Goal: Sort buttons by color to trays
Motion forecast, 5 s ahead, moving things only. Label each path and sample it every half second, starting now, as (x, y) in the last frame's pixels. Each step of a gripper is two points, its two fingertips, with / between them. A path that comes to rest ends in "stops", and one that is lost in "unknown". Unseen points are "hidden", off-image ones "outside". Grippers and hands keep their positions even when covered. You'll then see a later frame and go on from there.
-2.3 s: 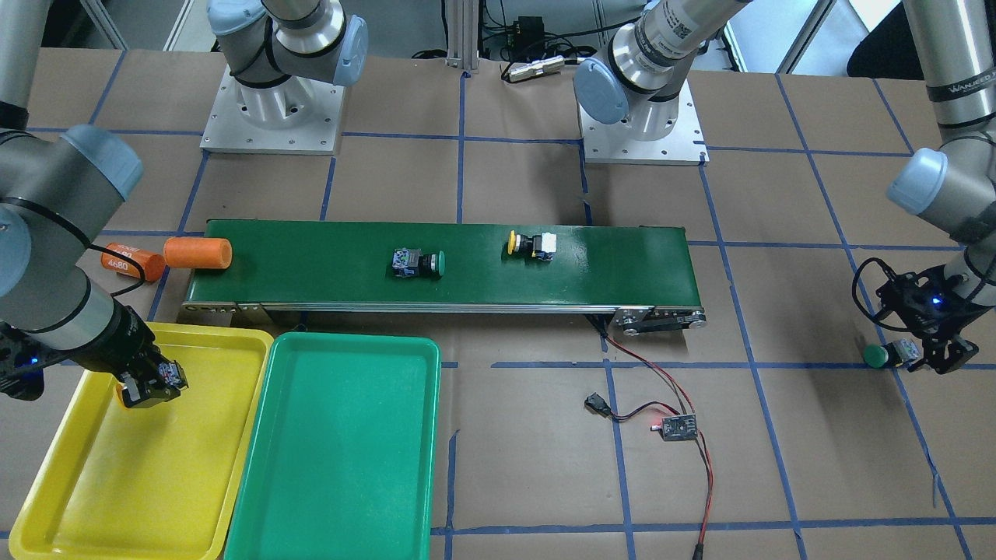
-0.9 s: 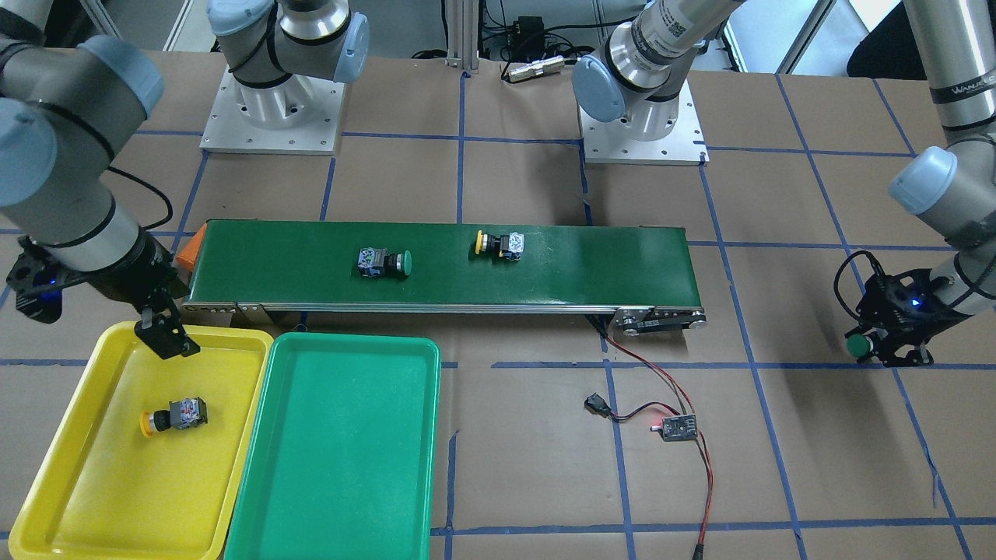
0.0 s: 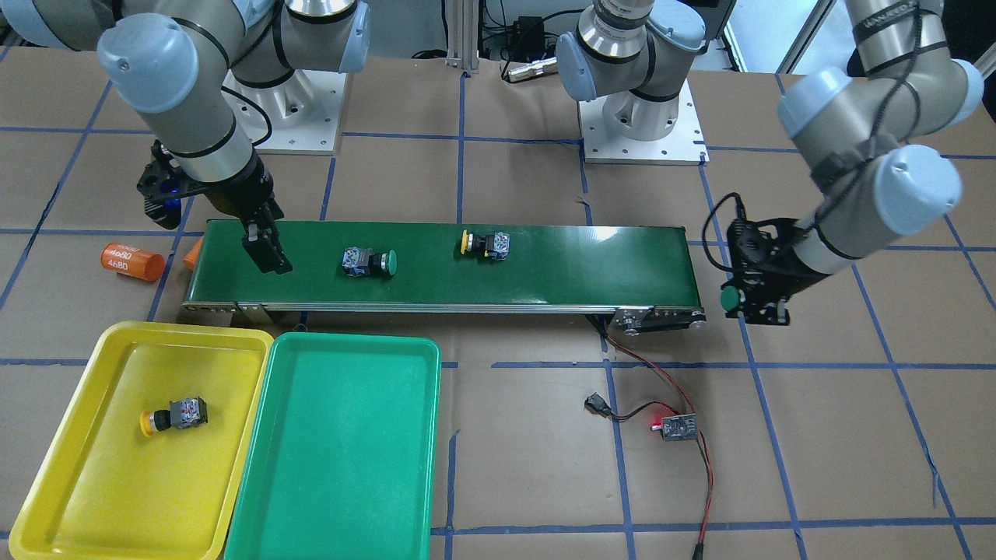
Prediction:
green push button: (369, 263) (354, 263) (344, 263) (334, 265) (323, 269) (309, 331) (301, 388) (310, 412) (317, 432) stops
yellow push button: (486, 244) (470, 244) (460, 244) (449, 244) (435, 244) (422, 244) (410, 244) (400, 244) (390, 244) (377, 244) (364, 244)
green push button: (745, 299) (631, 269) (600, 267) (576, 266) (561, 266) (549, 266) (538, 266) (528, 266) (517, 266) (504, 266) (490, 266)
robot's left gripper: (676, 296)/(672, 272) (600, 269)/(596, 245) (602, 283)/(590, 237) (633, 241)/(605, 191) (683, 205)/(628, 158) (713, 229)/(639, 196) (725, 218)/(646, 197) (751, 182)/(672, 169) (747, 157)/(671, 156) (742, 161)/(668, 161) (746, 166)/(671, 167)
robot's right gripper: (300, 268)/(293, 219) (314, 278)/(308, 229) (316, 291)/(311, 242) (317, 294)/(311, 246) (317, 285)/(314, 260) (300, 313)/(298, 289) (289, 408)/(288, 381) (301, 426)/(298, 392) (301, 354)/(296, 296) (320, 274)/(318, 222) (347, 272)/(341, 222)

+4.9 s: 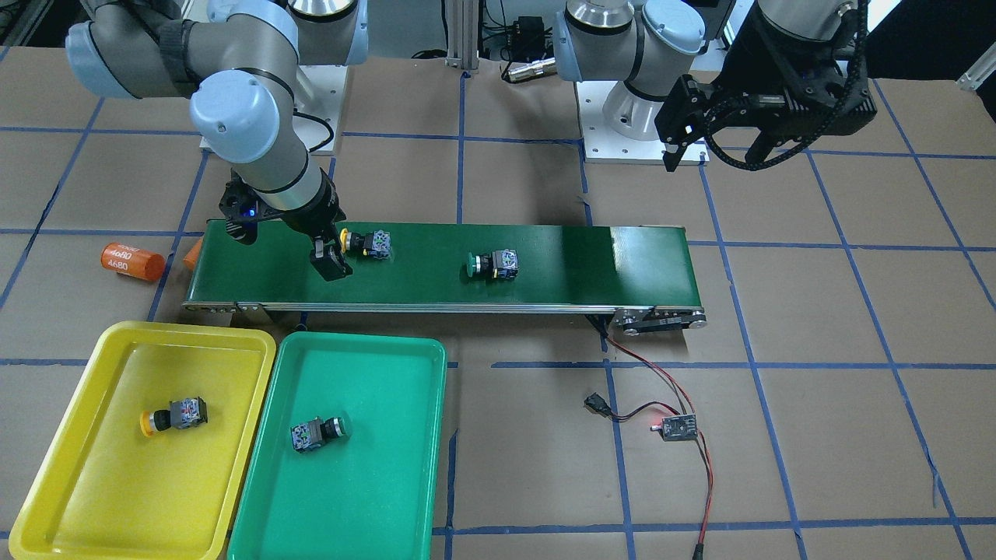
yellow push button: (366, 244) (354, 245) (342, 245) (292, 279) (225, 328) (181, 363) (179, 372) stops
green push button: (492, 266) (481, 266) (469, 265) (457, 264) (444, 264) (431, 264) (419, 264) (407, 264) (395, 264) (383, 263) (374, 263)
robot's right gripper: (345, 270)/(340, 220) (351, 272)/(345, 223) (352, 266)/(345, 221) (339, 268)/(335, 245) (256, 331)/(253, 305) (187, 384)/(182, 357) (174, 398)/(166, 342) (253, 332)/(245, 275) (318, 271)/(313, 219) (345, 278)/(341, 230) (360, 279)/(353, 232)

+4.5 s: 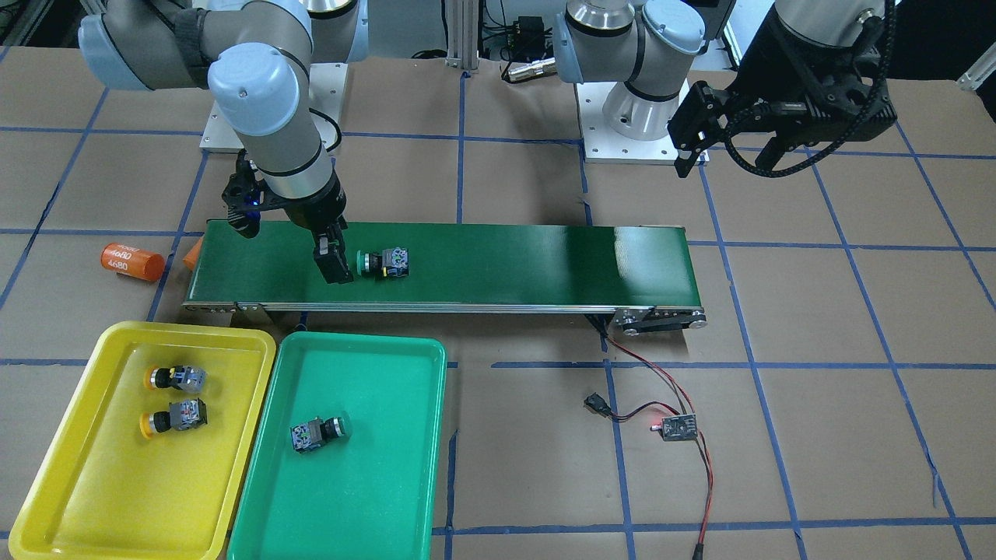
green push button: (383, 263) (374, 263) (365, 263) (351, 272) (334, 285) (318, 333) (303, 401) (294, 429) stops
robot's right gripper: (345, 278)/(340, 229) (360, 279)/(353, 232) (363, 275)/(355, 228) (361, 274)/(355, 243) (345, 296)/(340, 275) (314, 388)/(309, 364) (308, 434)/(304, 407) (292, 444)/(285, 385) (272, 377)/(261, 318) (266, 270)/(241, 215) (281, 188)/(229, 150)

